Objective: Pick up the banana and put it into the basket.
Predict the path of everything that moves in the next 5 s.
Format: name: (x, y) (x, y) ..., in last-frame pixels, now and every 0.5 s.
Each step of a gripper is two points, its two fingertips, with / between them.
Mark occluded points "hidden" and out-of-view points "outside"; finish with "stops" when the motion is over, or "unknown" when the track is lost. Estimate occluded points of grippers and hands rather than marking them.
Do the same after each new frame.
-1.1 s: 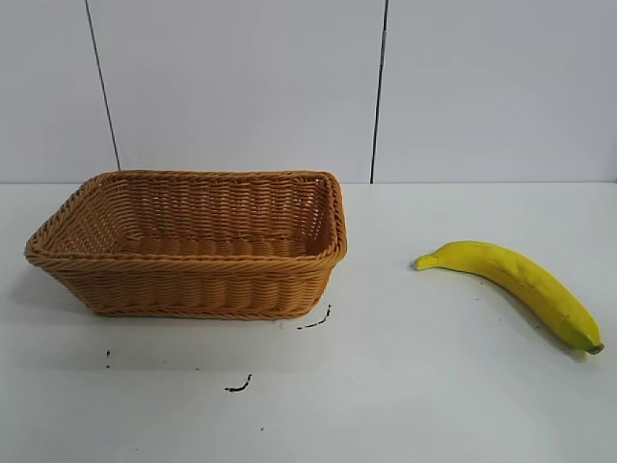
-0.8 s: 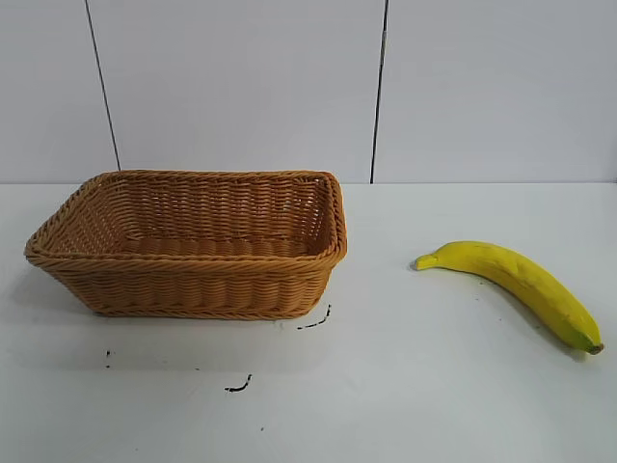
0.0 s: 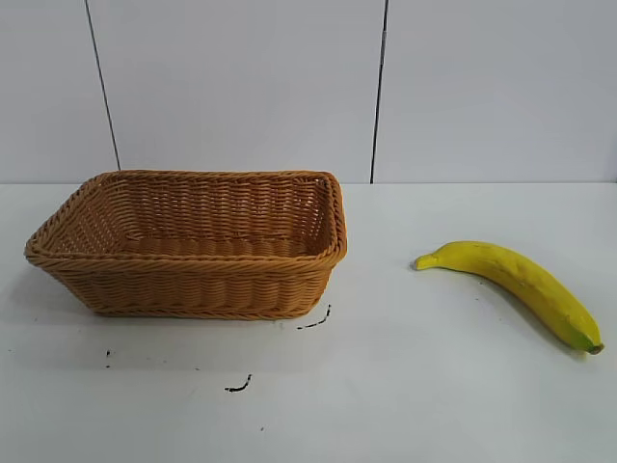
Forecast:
yellow banana: (521, 282) (521, 282) (521, 282) (521, 282) (521, 282) (519, 281) (517, 281) (523, 227) (533, 137) (420, 91) (266, 127)
black robot gripper: outside outside (577, 172)/(615, 160) (514, 221)/(586, 206) (505, 247)/(579, 227) (506, 267)/(568, 248) (507, 287)/(556, 269) (514, 243)/(556, 225) (523, 157)/(565, 138) (415, 110)/(447, 89) (267, 148)/(291, 126)

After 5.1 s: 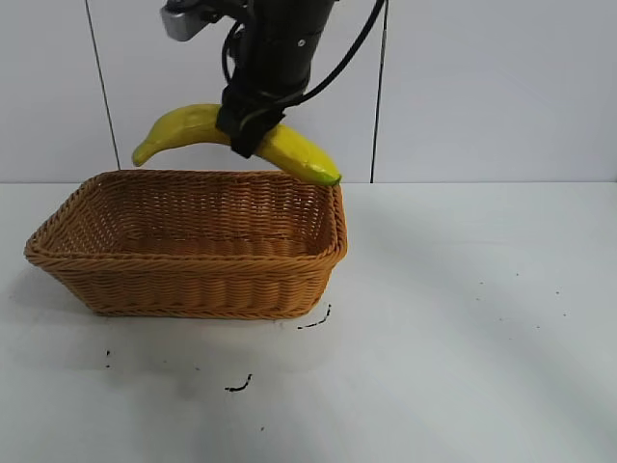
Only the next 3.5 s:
yellow banana: (241, 136) (205, 182) (208, 219) (216, 245) stops
black robot gripper: (243, 157)/(265, 135) (206, 201)/(229, 180) (214, 184)/(257, 163) (258, 127)/(333, 107) (475, 121)/(553, 118) (520, 135)/(604, 135) outside outside

